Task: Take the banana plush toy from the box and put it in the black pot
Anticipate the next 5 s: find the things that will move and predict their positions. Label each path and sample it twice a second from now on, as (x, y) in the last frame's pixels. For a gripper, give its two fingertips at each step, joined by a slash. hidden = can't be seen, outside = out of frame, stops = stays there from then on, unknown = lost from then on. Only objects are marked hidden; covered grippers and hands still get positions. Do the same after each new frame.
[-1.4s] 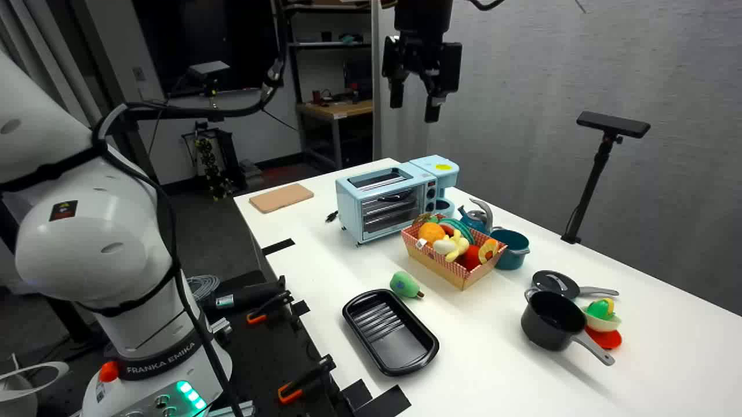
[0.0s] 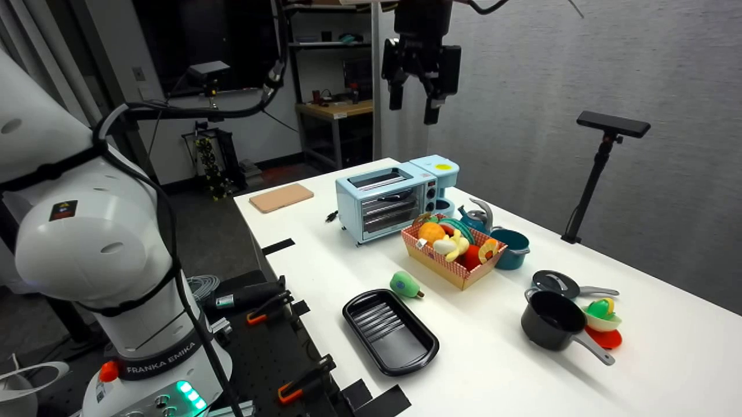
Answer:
gripper: (431, 123)/(399, 111) (431, 123)/(399, 111) (431, 123)/(399, 111) (431, 124)/(399, 112) (445, 119)/(411, 107) (466, 123)/(431, 112) (476, 133)/(442, 121) (486, 133)/(452, 122) (485, 135)/(451, 124) (485, 192)/(454, 177) (475, 251)/(447, 237)

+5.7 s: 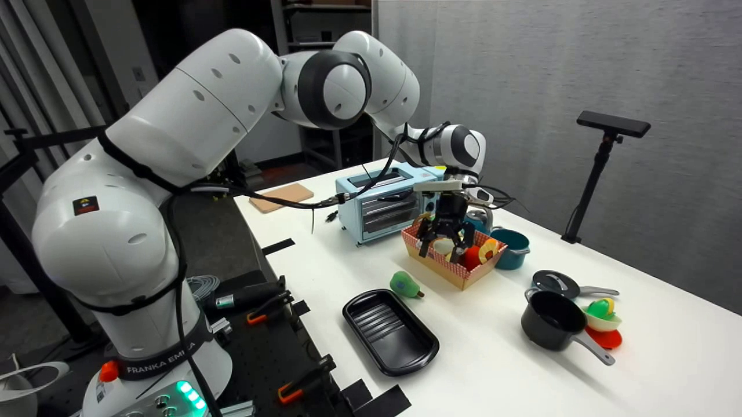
gripper: (453, 262)/(424, 257) (467, 250)/(437, 246) (476, 239)/(446, 238) (474, 247)/(445, 246) (473, 250)/(445, 250) (473, 243)/(446, 243) (471, 236)/(447, 238) (473, 239)/(445, 241) (472, 240)/(446, 242) (463, 246)/(453, 246) (465, 245)/(463, 245)

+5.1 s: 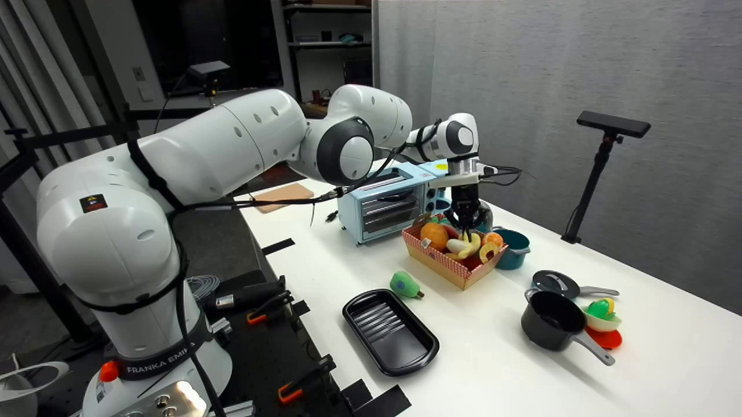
yellow banana plush toy: (465, 247) (483, 235) (495, 231) (499, 231) (497, 229) (492, 229) (492, 228) (495, 227) (504, 229) (513, 232) (517, 238)
small orange toy fruit half: (493, 241) (506, 239) (527, 242) (544, 250) (545, 240) stops
gripper: (469, 241)/(467, 241) (488, 228)/(486, 229) (500, 224)/(498, 224) (504, 225)/(502, 225) (501, 222)/(499, 222) (495, 225)/(494, 225) (495, 223)/(493, 223) (499, 220)/(497, 220) (511, 221)/(509, 220) (517, 227)/(515, 226) (523, 235)/(521, 234)

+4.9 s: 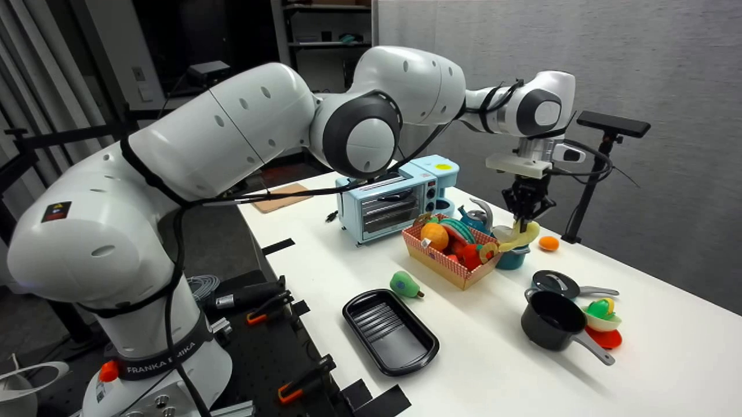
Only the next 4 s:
yellow banana plush toy: (517, 236) (518, 243) (520, 248) (527, 257) (528, 268) (521, 271) (512, 299) (500, 343) (500, 344)
gripper: (522, 232)/(520, 232) (522, 240)/(520, 239) (525, 245)/(523, 244) (532, 256)/(530, 255) (531, 266)/(529, 265) (526, 266)/(524, 264) (523, 272)/(505, 257) (511, 271)/(483, 247) (503, 271)/(475, 247)

